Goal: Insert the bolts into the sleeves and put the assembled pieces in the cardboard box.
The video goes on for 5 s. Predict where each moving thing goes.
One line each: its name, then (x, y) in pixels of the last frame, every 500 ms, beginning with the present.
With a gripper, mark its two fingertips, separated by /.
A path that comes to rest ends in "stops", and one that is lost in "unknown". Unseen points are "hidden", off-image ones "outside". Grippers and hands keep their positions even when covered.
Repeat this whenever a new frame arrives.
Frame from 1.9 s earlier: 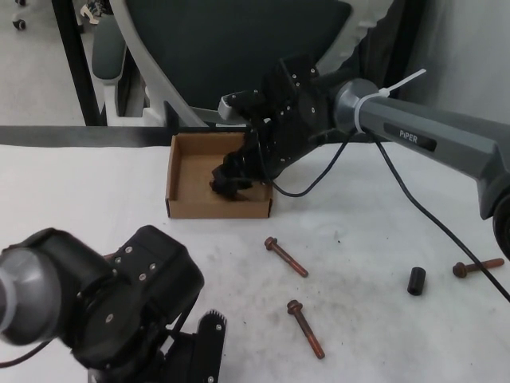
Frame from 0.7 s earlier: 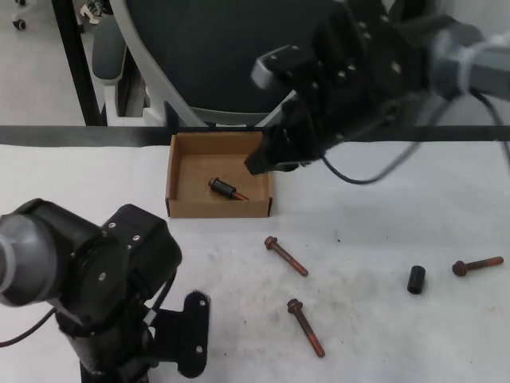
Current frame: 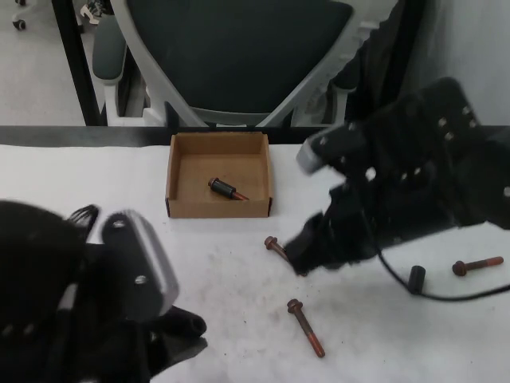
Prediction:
rusty flange bolt: (305, 328) (305, 328) (305, 328) (305, 328) (305, 328) (297, 301) (286, 267) (266, 285) (245, 327) (228, 339) (206, 343)
black sleeve: (189, 326) (190, 329) (187, 327) (163, 304) (140, 281) (144, 294) (154, 316) (169, 349) hidden hidden hidden
robot's left gripper: (185, 321)/(193, 344) (202, 319)/(219, 342) (191, 314)/(210, 338) (144, 277)/(163, 296) (137, 274)/(155, 291) (143, 281)/(160, 299) (152, 307)/(167, 327) (177, 344)/(188, 369) (190, 381)/outside outside outside
robot's right gripper: (290, 255)/(304, 245) (300, 304)/(316, 290) (302, 309)/(318, 295) (287, 324)/(310, 305) (293, 344)/(317, 324) (303, 324)/(309, 318) (276, 250)/(284, 244) (268, 287)/(276, 277) (242, 330)/(249, 316) (230, 368)/(235, 351) (201, 375)/(207, 359)

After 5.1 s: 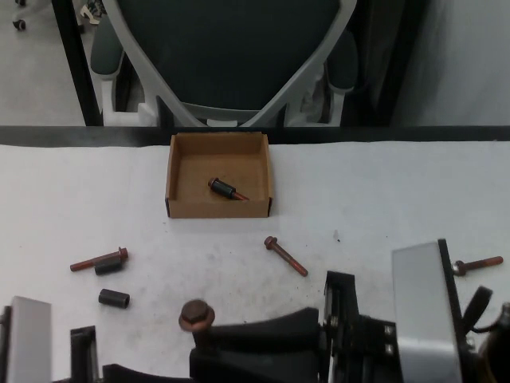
robot's left gripper: outside outside outside outside outside outside outside outside (221, 354)/(232, 381) (228, 381)/outside (226, 377)/outside
robot's right gripper: (198, 361)/(204, 346) (202, 359)/(208, 345) (202, 359)/(208, 345) (202, 359)/(208, 345) (203, 361)/(209, 347) (204, 367)/(211, 354) (203, 364)/(209, 350) (203, 367)/(209, 353) (206, 358)/(212, 343) (208, 357)/(214, 342) (201, 350)/(208, 335)

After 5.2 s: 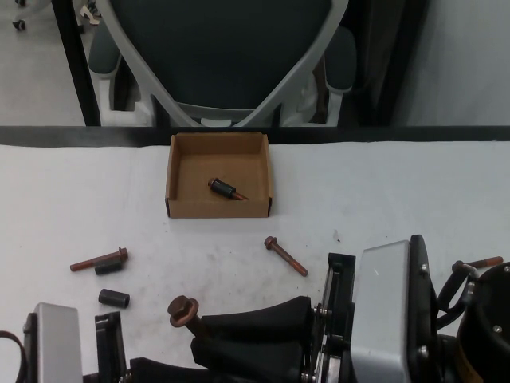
rusty flange bolt: (202, 337) (202, 337) (202, 338) (202, 338) (201, 335) (229, 342) (239, 351) (233, 356) (220, 310) (206, 251) (214, 196)
black sleeve: hidden hidden hidden hidden hidden hidden hidden (232, 375) (221, 318) (207, 246) (216, 185)
robot's left gripper: (228, 381)/outside (228, 374)/outside (233, 371)/outside (240, 367)/outside (241, 365)/outside (237, 366)/outside (235, 356)/outside (236, 362)/outside (221, 331)/(231, 356) (207, 255)/(221, 268) (211, 186)/(228, 193)
robot's right gripper: (201, 350)/(208, 335) (201, 349)/(208, 334) (200, 351)/(207, 336) (200, 351)/(207, 337) (199, 349)/(205, 334) (210, 349)/(217, 334) (234, 364)/(241, 349) outside/(239, 362) outside outside outside

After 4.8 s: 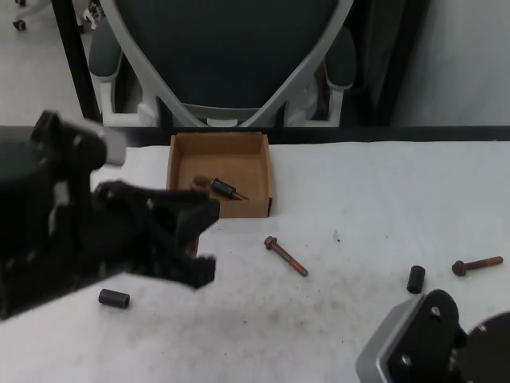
rusty flange bolt: (197, 216) (208, 177) (199, 144) (200, 161) (201, 179) (202, 184) stops
black sleeve: (199, 203) hidden hidden hidden (203, 179) (204, 181) (204, 181) hidden hidden (204, 181) (204, 181)
black sleeve: (416, 280) hidden hidden hidden (416, 280) (416, 281) (426, 284) (443, 285) (451, 286) stops
robot's left gripper: (198, 207)/(215, 216) (197, 164)/(212, 168) (201, 126)/(216, 129) (205, 139)/(218, 142) (192, 154)/(214, 160) (200, 152)/(226, 160) (196, 164)/(211, 186) (218, 181)/(230, 208) (218, 189)/(227, 217) (259, 186)/(274, 213) (260, 194)/(294, 197)
robot's right gripper: outside (339, 371)/(339, 371) (332, 314)/(332, 314) (363, 284)/(388, 272) (385, 276)/(411, 268) (390, 288)/(417, 283) (387, 286)/(413, 283) (405, 291)/(432, 289) (421, 294)/(448, 291) (436, 281)/(465, 277) (445, 273)/(474, 269)

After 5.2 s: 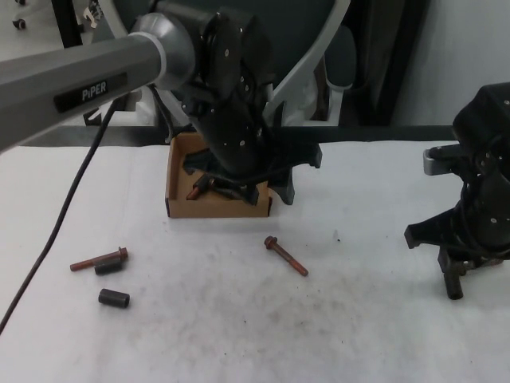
rusty flange bolt: (285, 255) (285, 255) (285, 255) (285, 255) (285, 255) (284, 255) (283, 255) (275, 256) (258, 255) (244, 259) (235, 262)
black sleeve: (453, 286) (453, 286) (455, 286) (456, 286) (459, 285) (457, 283) (458, 283) (458, 284) (456, 287) (453, 289) (441, 292)
rusty flange bolt: (100, 260) (100, 260) (100, 260) (100, 260) (100, 260) (101, 260) (110, 259) (148, 256) (171, 254) stops
black sleeve: (109, 266) (109, 266) (109, 266) (109, 266) (109, 266) (110, 266) (120, 264) (154, 262) (174, 261) stops
black sleeve: (114, 298) (114, 298) (114, 298) (114, 298) (114, 298) (116, 299) (131, 299) (173, 298) (198, 298) stops
robot's left gripper: (258, 198)/(293, 198) (259, 195)/(295, 193) (257, 222)/(292, 214) (264, 230)/(298, 217) (279, 254)/(310, 238) (265, 242)/(296, 227) (261, 249)/(291, 233) (264, 245)/(280, 240) (252, 237)/(269, 242) (238, 240)/(252, 248) (216, 239)/(253, 256)
robot's right gripper: (443, 269)/(472, 265) (439, 286)/(467, 282) (440, 292)/(467, 289) (447, 288)/(463, 285) (446, 287)/(462, 284) (445, 285)/(461, 282) (445, 284)/(461, 281) (445, 284)/(461, 281) (441, 291)/(457, 288) (441, 292)/(457, 290) (432, 295)/(448, 291)

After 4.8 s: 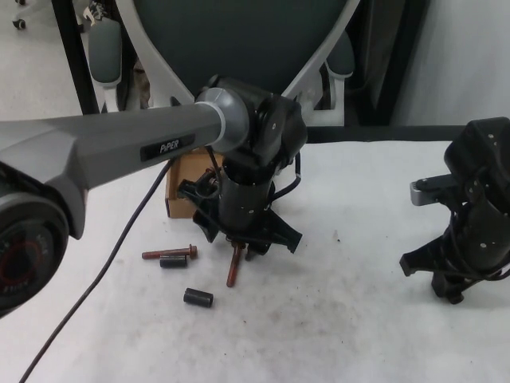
rusty flange bolt: (235, 262) (235, 262) (233, 260) (242, 256) (245, 245) (235, 245) (229, 263) (232, 264) (234, 266) (235, 270) (237, 276)
black sleeve: (451, 290) (427, 294) (448, 259) hidden hidden (312, 339) (287, 322) (270, 321) (253, 320) stops
robot's left gripper: (223, 237)/(255, 253) (222, 251)/(261, 263) (235, 257)/(243, 259) (242, 252)/(249, 255) (252, 230)/(260, 233) (229, 241)/(237, 244) (228, 269)/(235, 276) (228, 260)/(234, 266) (231, 262)/(236, 268) (232, 265)/(237, 272) (237, 275)/(242, 282)
robot's right gripper: (440, 293)/(455, 290) (415, 293)/(430, 288) (412, 250)/(429, 246) (396, 312)/(412, 306) (345, 349)/(361, 339) (303, 356)/(318, 342) (280, 336)/(295, 319) (254, 346)/(266, 324) (245, 334)/(258, 311) (244, 328)/(257, 304) (241, 329)/(254, 305)

